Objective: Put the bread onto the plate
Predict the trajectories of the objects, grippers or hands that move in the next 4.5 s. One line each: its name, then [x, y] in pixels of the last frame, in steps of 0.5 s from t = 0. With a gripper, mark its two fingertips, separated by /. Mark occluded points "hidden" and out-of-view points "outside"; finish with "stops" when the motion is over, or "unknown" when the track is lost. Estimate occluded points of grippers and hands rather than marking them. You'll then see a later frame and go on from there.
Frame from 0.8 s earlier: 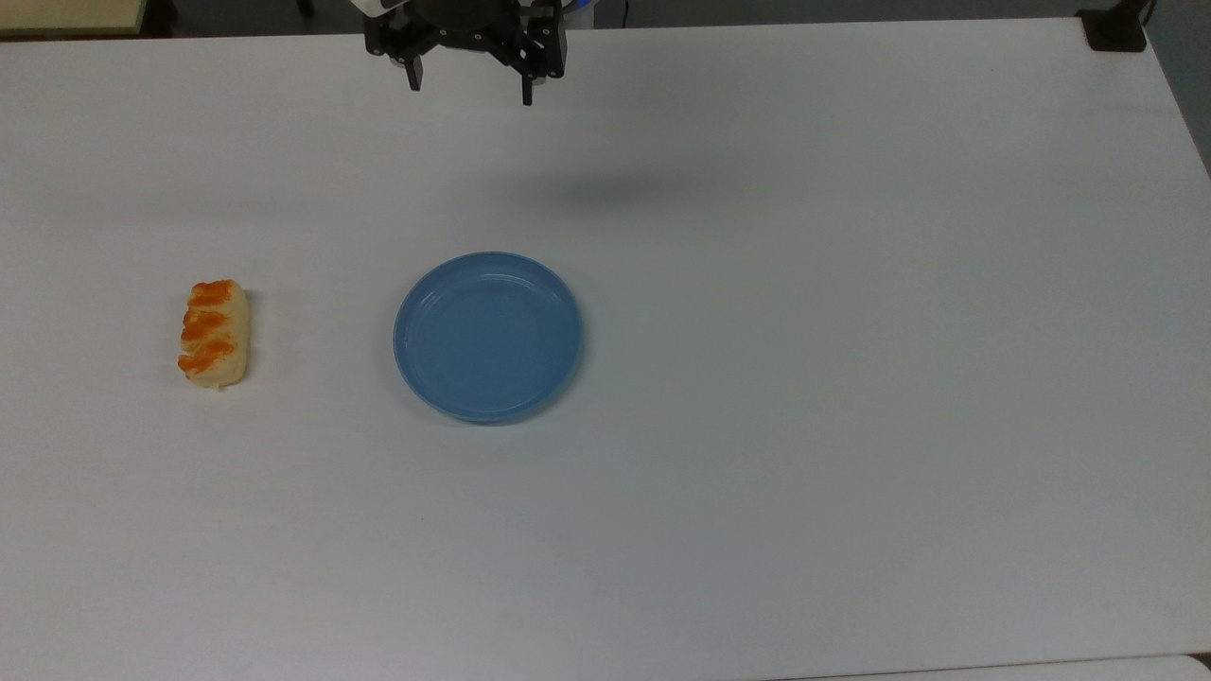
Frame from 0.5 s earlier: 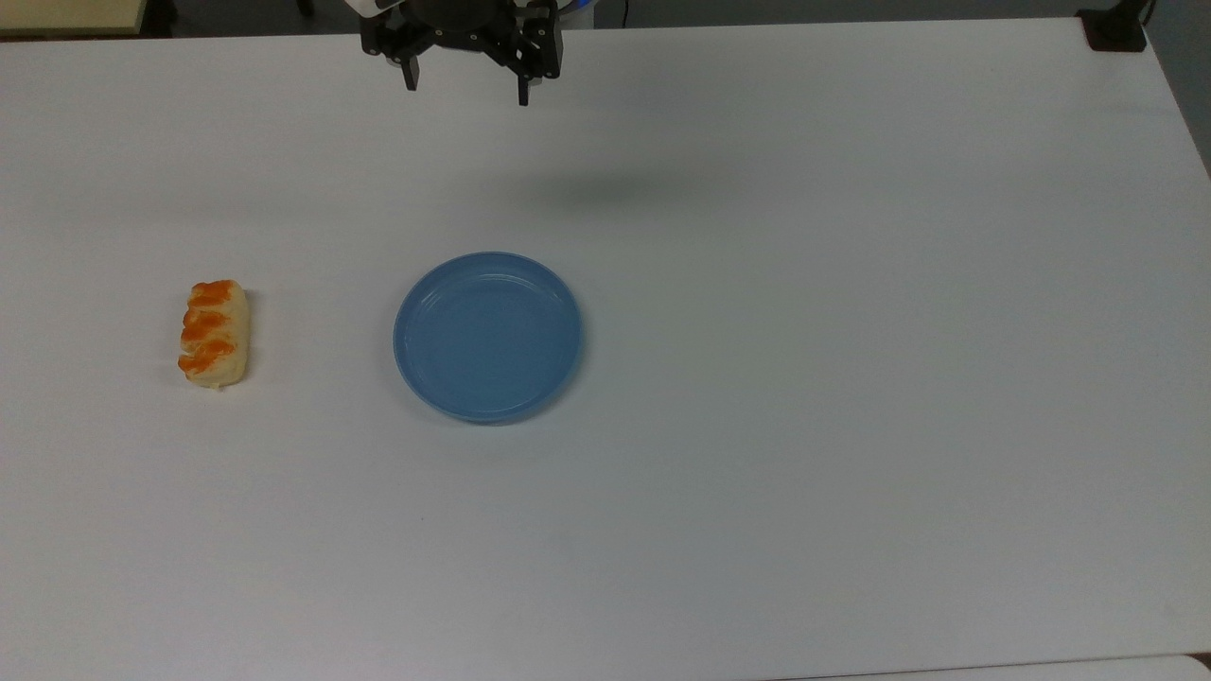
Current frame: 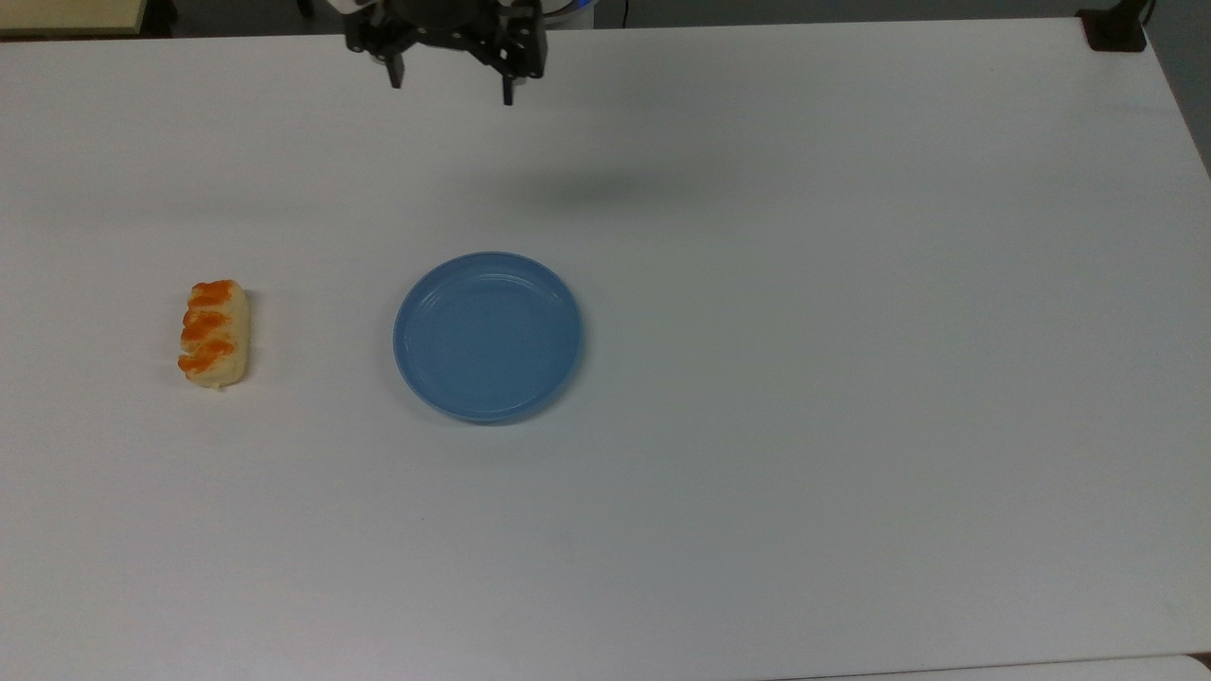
toasted bread roll: [214, 335] [214, 335] [214, 335] [210, 337] [219, 341] [395, 332] [493, 327] stops
gripper: [403, 79]/[504, 93] [190, 132]/[290, 152] [131, 256]/[222, 276] [170, 320]/[252, 337] [198, 342]/[229, 348] [380, 328]/[413, 329] [508, 326]/[544, 327] [448, 316]/[522, 319] [461, 241]/[551, 255] unknown

